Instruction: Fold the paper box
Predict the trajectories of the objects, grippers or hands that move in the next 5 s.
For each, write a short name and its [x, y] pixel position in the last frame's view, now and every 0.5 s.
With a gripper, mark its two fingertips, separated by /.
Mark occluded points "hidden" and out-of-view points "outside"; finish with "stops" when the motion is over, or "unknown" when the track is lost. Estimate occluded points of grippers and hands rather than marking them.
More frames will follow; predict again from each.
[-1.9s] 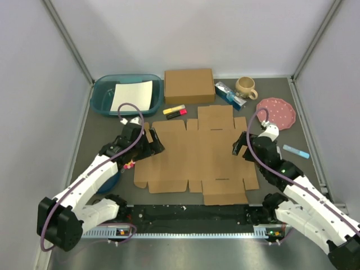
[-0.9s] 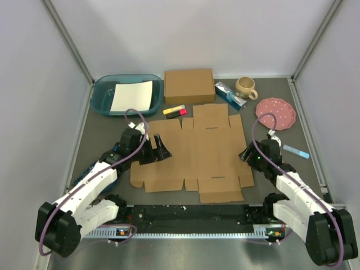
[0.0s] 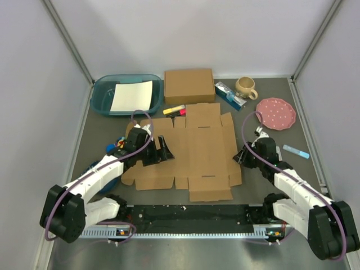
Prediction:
unfolded brown cardboard box: [184, 153] [198, 140] [205, 140] [200, 161] [192, 176] [189, 177] [188, 177] [188, 177] [190, 178] [207, 166] [207, 163]
robot's left gripper: [159, 161]/[173, 157] [158, 160]/[172, 156] [147, 133]/[164, 129] [133, 119]/[150, 117] [132, 124]/[148, 121] [137, 125]/[155, 121] [147, 115]/[163, 113] [151, 128]/[165, 127] [154, 135]/[166, 134] [167, 136]/[167, 136] [169, 135]/[169, 135]
robot's right gripper: [234, 157]/[237, 158] [236, 150]/[236, 150] [245, 119]/[245, 119] [236, 133]/[236, 133] [222, 114]/[237, 114] [228, 118]/[245, 122] [224, 144]/[238, 148] [222, 144]/[235, 147] [221, 143]/[235, 146] [223, 133]/[237, 136] [221, 126]/[235, 128]

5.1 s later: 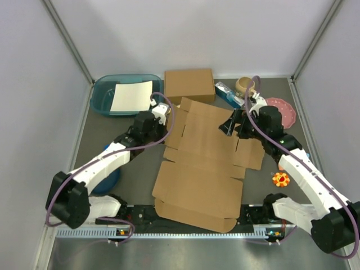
unfolded brown cardboard box: [206, 163] [203, 174] [207, 174] [207, 174] [205, 175] [198, 180] [193, 186] [193, 187] stops
robot's left gripper: [167, 133]/[167, 133] [159, 148]/[159, 148] [165, 147]/[165, 147] [165, 148]/[165, 148] [164, 148]/[164, 148] [159, 142]/[164, 143] [159, 140]/[169, 142] [170, 134]/[180, 137] [159, 119]/[169, 121] [175, 108]/[186, 114] [183, 113]/[192, 118]
robot's right gripper: [220, 127]/[234, 128] [213, 114]/[229, 108] [201, 115]/[213, 105] [197, 121]/[207, 111] [199, 121]/[202, 117] [198, 128]/[198, 128] [210, 136]/[210, 136] [208, 133]/[208, 133] [208, 132]/[208, 132] [208, 133]/[208, 133] [208, 135]/[208, 135]

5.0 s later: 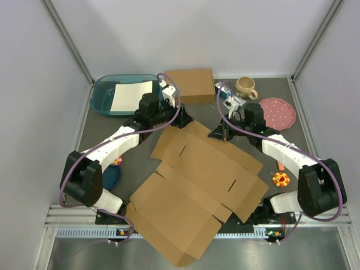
unfolded brown cardboard box: [195, 189] [195, 191] [195, 193] [195, 197] [196, 195] [196, 193] [196, 193] [197, 188] [197, 181] [196, 181] [192, 182]
robot's left gripper: [183, 113]/[192, 118] [187, 117]/[191, 120] [191, 130]/[191, 130] [189, 139]/[189, 139] [167, 129]/[175, 131] [159, 160]/[167, 161] [157, 170]/[166, 170] [164, 168]/[171, 169] [161, 155]/[173, 155] [158, 158]/[169, 158] [158, 160]/[170, 160]
robot's right gripper: [208, 135]/[208, 135] [208, 135]/[208, 135] [207, 138]/[207, 138] [207, 142]/[207, 142] [211, 139]/[211, 139] [210, 140]/[210, 140] [209, 140]/[209, 140] [211, 136]/[211, 136] [211, 130]/[211, 130] [216, 135]/[216, 135] [220, 138]/[220, 138]

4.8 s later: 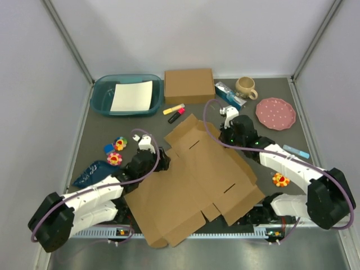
robot's left gripper: [157, 158]/[169, 158] [159, 153]/[171, 152] [160, 151]/[171, 149] [155, 151]/[166, 148] [159, 153]/[169, 150] [164, 155]/[165, 155] [172, 155]/[172, 155] [181, 170]/[181, 170] [179, 172]/[181, 174] [176, 152]/[190, 159] [152, 148]/[168, 148]
robot's right gripper: [220, 137]/[220, 137] [220, 141]/[220, 141] [219, 141]/[219, 141] [218, 141]/[218, 141] [218, 140]/[218, 140] [220, 142]/[220, 142] [219, 141]/[219, 141] [219, 140]/[219, 140] [219, 140]/[219, 140] [217, 141]/[217, 141] [213, 130]/[213, 130]

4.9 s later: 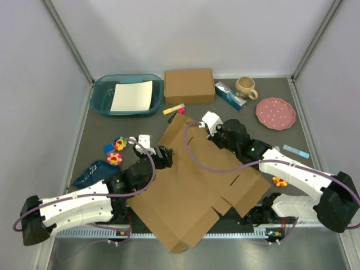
unfolded brown cardboard box: [197, 183] [207, 187] [208, 189] [212, 184] [214, 181] [215, 183] [217, 186] [218, 187] [218, 187] [218, 187] [216, 184]
robot's left gripper: [156, 148]/[171, 149] [144, 140]/[161, 137] [157, 138]/[173, 139] [159, 136]/[174, 137] [168, 135]/[180, 137] [180, 136]/[181, 136] [184, 141]/[184, 141] stops

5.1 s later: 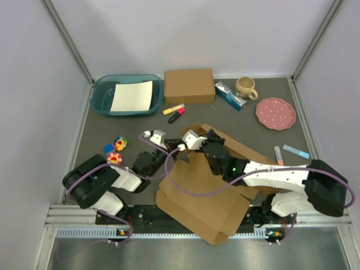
unfolded brown cardboard box: [215, 183] [209, 176] [209, 177] [210, 178] [211, 177] [211, 177] [212, 176] [213, 172] stops
robot's left gripper: [183, 138]/[183, 138] [179, 133]/[179, 133] [185, 142]/[185, 142] [179, 147]/[185, 150] [157, 139]/[165, 140] [161, 134]/[171, 135] [170, 126]/[179, 128] [169, 124]/[178, 126] [168, 124]/[177, 126] [170, 128]/[178, 130] [173, 130]/[181, 133]
robot's right gripper: [211, 129]/[211, 129] [205, 125]/[205, 125] [207, 127]/[207, 127] [208, 127]/[208, 127] [209, 128]/[209, 128] [210, 128]/[210, 128] [209, 129]/[209, 129] [204, 122]/[204, 122] [204, 128]/[204, 128] [205, 128]/[205, 128] [209, 126]/[209, 126]

